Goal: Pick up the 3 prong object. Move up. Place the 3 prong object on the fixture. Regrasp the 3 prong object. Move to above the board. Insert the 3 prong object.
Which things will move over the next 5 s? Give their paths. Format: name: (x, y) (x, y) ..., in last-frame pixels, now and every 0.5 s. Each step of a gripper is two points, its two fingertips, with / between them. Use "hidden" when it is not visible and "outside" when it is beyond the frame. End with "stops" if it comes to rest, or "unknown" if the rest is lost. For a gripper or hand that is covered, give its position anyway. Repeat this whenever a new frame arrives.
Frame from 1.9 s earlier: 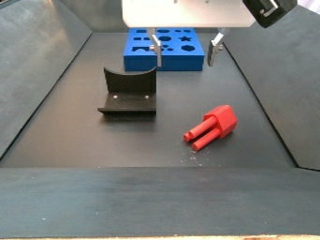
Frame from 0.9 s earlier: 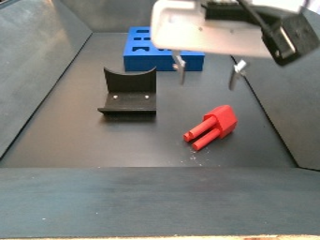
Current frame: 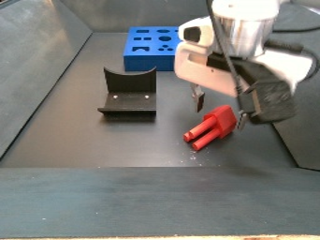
red three-prong object: (214, 126) (213, 128) (213, 126) (215, 122) (219, 112) (224, 94) (229, 72) (234, 50) (216, 41) (196, 37) (179, 34)
gripper: (200, 111)/(238, 126) (212, 121)/(226, 129) (214, 120)/(229, 128) (214, 119)/(230, 128) (216, 105)/(233, 114) (219, 91)/(236, 99) (224, 71)/(244, 79) (231, 48)/(252, 55) (204, 40)/(225, 44) (184, 38)/(204, 39) (167, 36)/(186, 37)

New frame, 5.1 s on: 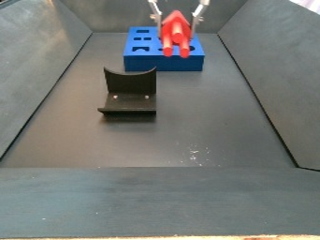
red three-prong object: (176, 34) (161, 28) (148, 26) (136, 26) (130, 44) (130, 74) (129, 84) stops
gripper: (164, 34)/(183, 35) (150, 25)/(169, 27) (137, 22)/(156, 24) (125, 21)/(145, 22) (120, 37)/(139, 38) (121, 67)/(137, 66) (121, 76)/(137, 76) (109, 68)/(145, 68) (104, 44)/(144, 44) (102, 12)/(144, 10) (104, 7)/(146, 5)

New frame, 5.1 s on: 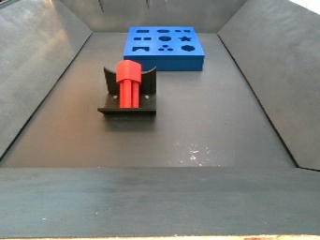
red three-prong object: (129, 83) (129, 83) (129, 83) (129, 83) (129, 83) (129, 83) (129, 83) (129, 83) (130, 82) (133, 57) (135, 30)
gripper: (104, 8)/(145, 5) (104, 10)/(146, 6) (104, 11)/(147, 7) (104, 8)/(149, 6) (104, 6)/(149, 5) (106, 18)/(150, 15) (112, 49)/(152, 45) (114, 71)/(151, 68) (121, 81)/(143, 79) (126, 56)/(142, 55) (128, 25)/(145, 25)

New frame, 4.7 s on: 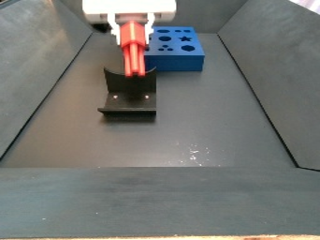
red three-prong object: (134, 47) (135, 18) (137, 1) hidden hidden hidden hidden hidden hidden (171, 1) (165, 3)
gripper: (127, 44)/(143, 43) (129, 11)/(146, 12) outside outside outside outside outside outside outside outside outside

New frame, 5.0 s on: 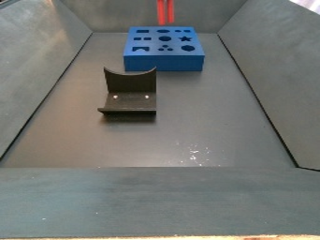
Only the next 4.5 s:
red three-prong object: (165, 3) (167, 6) (168, 12) (169, 18) (164, 21) (163, 26) (162, 28) (166, 28) (166, 29) (166, 35)
gripper: outside outside/(172, 1) (163, 4)/(174, 5) (164, 12)/(173, 14) (161, 15)/(169, 18) (160, 21)/(167, 24) (161, 22)/(168, 25) (166, 22)/(173, 25) (163, 23)/(170, 27) (163, 30)/(170, 34)

